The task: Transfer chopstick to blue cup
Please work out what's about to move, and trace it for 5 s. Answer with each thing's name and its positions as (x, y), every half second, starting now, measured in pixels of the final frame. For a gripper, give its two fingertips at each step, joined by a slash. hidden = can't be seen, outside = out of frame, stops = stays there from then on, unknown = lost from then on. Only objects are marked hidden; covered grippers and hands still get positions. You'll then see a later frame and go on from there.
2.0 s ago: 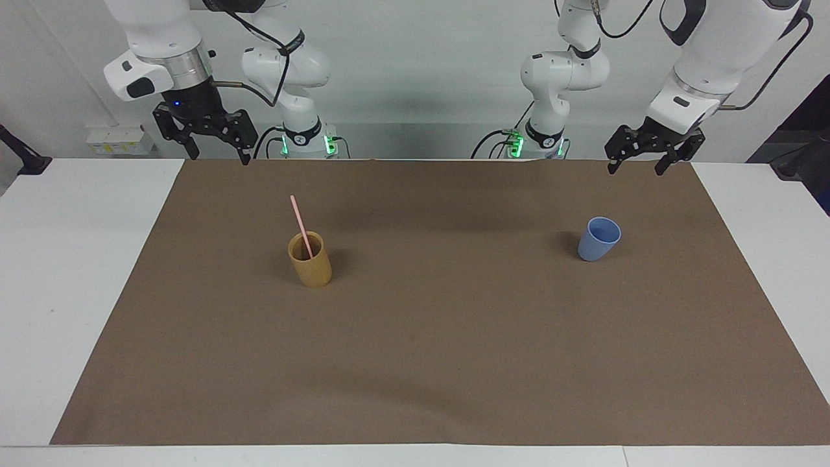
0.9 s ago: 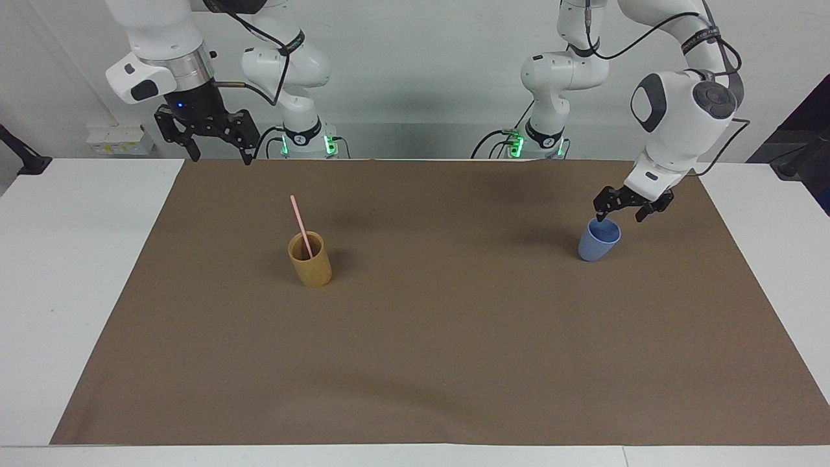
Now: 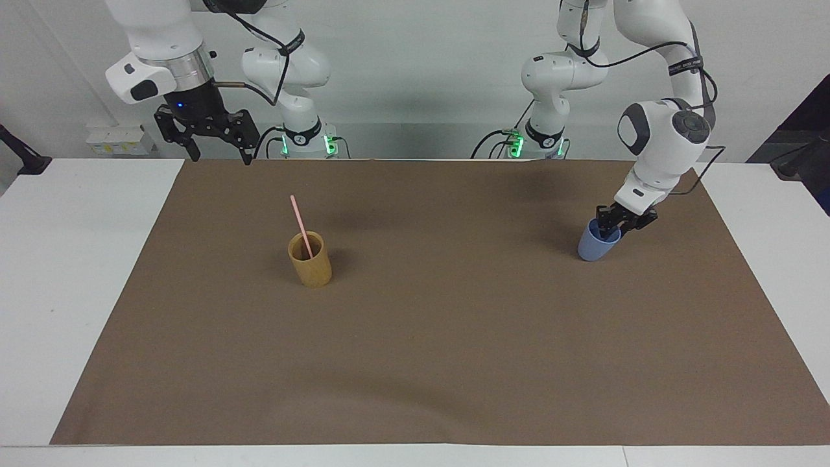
blue cup: (599, 239) (603, 237) (591, 236) (537, 230) (477, 236) (466, 246) stops
robot's left gripper: (604, 235)/(620, 235) (618, 237)/(620, 237) (618, 235)/(620, 235) (547, 230)/(549, 230) (484, 234)/(485, 234) (478, 247)/(480, 247) (469, 247)/(489, 244) (474, 213)/(511, 208) (556, 188)/(598, 189) (603, 165)/(647, 166) (611, 159)/(655, 159)
robot's right gripper: (198, 158)/(247, 162) (198, 158)/(247, 162) (198, 158)/(247, 162) (198, 158)/(247, 162) (198, 158)/(247, 162) (198, 158)/(247, 162) (198, 158)/(247, 162) (198, 158)/(247, 162) (200, 156)/(248, 159) (203, 161)/(251, 164) (240, 186)/(285, 186)

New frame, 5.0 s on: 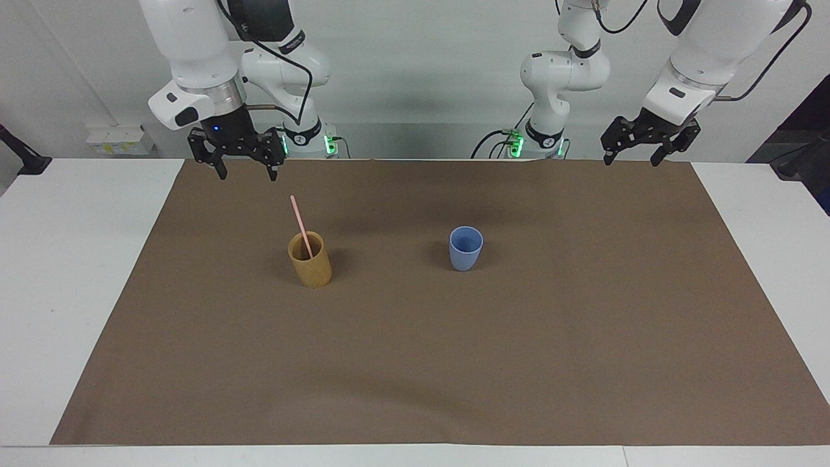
pink chopstick: (305, 236) (305, 236) (305, 236) (305, 236) (306, 236) (302, 234) (305, 222) (338, 177) (384, 170) (458, 188) (482, 202)
robot's right gripper: (243, 187)/(288, 187) (269, 197)/(307, 195) (281, 207)/(310, 206) (293, 211)/(303, 210) (298, 210)/(301, 210) (292, 195)/(295, 195) (289, 164)/(293, 164) (332, 133)/(336, 134) (391, 131)/(394, 132) (469, 154)/(472, 155) (484, 170)/(487, 171)

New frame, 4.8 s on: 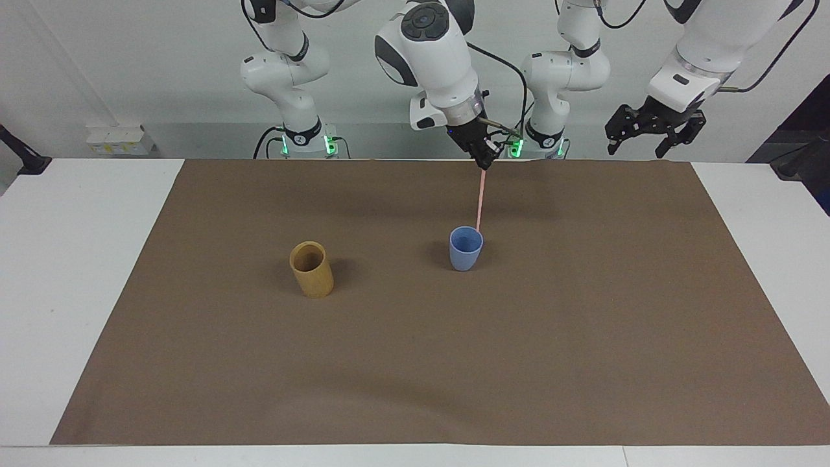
pink chopstick: (481, 198) (482, 205) (481, 207) (471, 220) stops
robot's right gripper: (483, 165)/(485, 166) (485, 171)/(487, 173) (473, 186)/(475, 187) (470, 194)/(472, 196) (460, 191)/(476, 203) (448, 188)/(477, 205) (394, 175)/(431, 186) (265, 161)/(309, 164) (228, 161)/(276, 162) (214, 164)/(264, 166) (212, 161)/(262, 163)

